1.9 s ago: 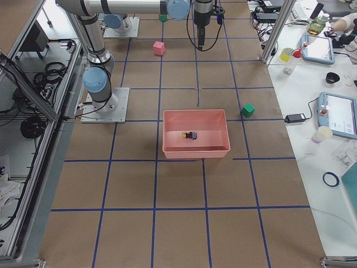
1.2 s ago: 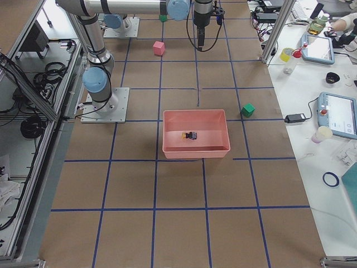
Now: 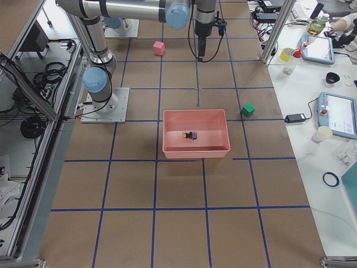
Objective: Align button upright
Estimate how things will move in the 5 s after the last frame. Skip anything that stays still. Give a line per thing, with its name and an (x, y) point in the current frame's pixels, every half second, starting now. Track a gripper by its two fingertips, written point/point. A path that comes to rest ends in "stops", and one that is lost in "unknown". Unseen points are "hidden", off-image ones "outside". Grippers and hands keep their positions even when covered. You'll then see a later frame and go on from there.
yellow-capped black push button: (190, 136) (190, 136) (190, 136) (190, 136) (190, 136) (190, 136) (190, 136) (191, 133) (192, 129) (195, 119) (204, 91)
robot's right gripper: (200, 50)/(200, 61) (202, 80)/(202, 92) (197, 110)/(197, 124) (197, 122)/(196, 136) (196, 125)/(194, 139) (194, 126)/(192, 140) (192, 127)/(190, 141) (190, 132)/(189, 140) (190, 131)/(189, 137) (196, 119)/(195, 125) (207, 91)/(207, 97)

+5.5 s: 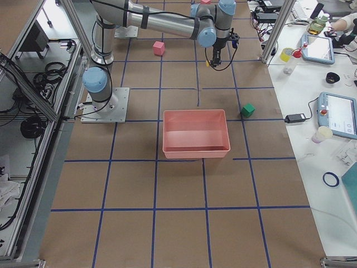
yellow-capped black push button: (213, 64) (211, 59) (210, 57) stops
robot's left gripper: outside outside outside outside outside outside outside outside/(186, 2) (185, 7)/(186, 14) (184, 25)/(185, 32) (190, 33)/(191, 40)
robot's right gripper: (214, 63)/(214, 67) (213, 58)/(213, 62) (211, 54)/(211, 59) (211, 54)/(210, 59) (209, 54)/(208, 60) (210, 45)/(209, 54) (207, 43)/(206, 53) (202, 46)/(203, 56) (197, 47)/(198, 57) stops

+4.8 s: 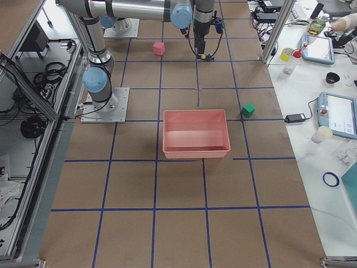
robot's left gripper: (187, 30)/(188, 37) (194, 38)/(194, 45) (195, 45)/(196, 52) (199, 49)/(200, 56) (202, 53)/(203, 60) (205, 55)/(205, 61) (205, 54)/(206, 60) (205, 55)/(206, 60) (206, 56)/(206, 60) (207, 55)/(207, 58) (209, 52)/(210, 56)
robot's right gripper: (196, 48)/(198, 58) (195, 47)/(199, 58) (196, 46)/(199, 57) (197, 46)/(200, 57) (196, 44)/(199, 55) (195, 43)/(198, 54) (195, 42)/(198, 53) stops

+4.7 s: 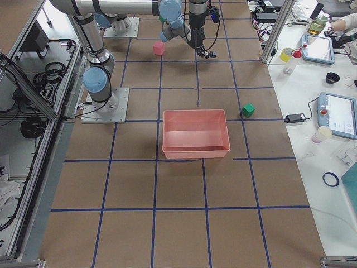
yellow-capped black push button: (210, 54) (212, 52) (209, 51) (202, 52) (196, 53) (196, 53) (196, 54) stops
robot's left gripper: (208, 54)/(208, 57) (210, 50)/(210, 54) (205, 48)/(205, 52) (195, 49)/(195, 53) (193, 50)/(194, 53) (194, 50)/(196, 53) (193, 51)/(196, 54) (194, 52)/(196, 56) (193, 52)/(196, 56) (194, 44)/(199, 51) (192, 19)/(193, 26)

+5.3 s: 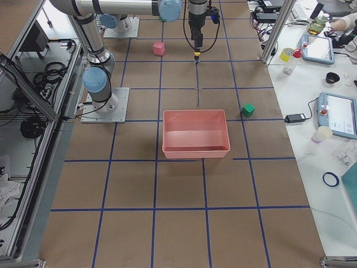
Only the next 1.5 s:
robot's left gripper: (190, 2)/(190, 8) outside outside/(188, 1) outside/(187, 2)

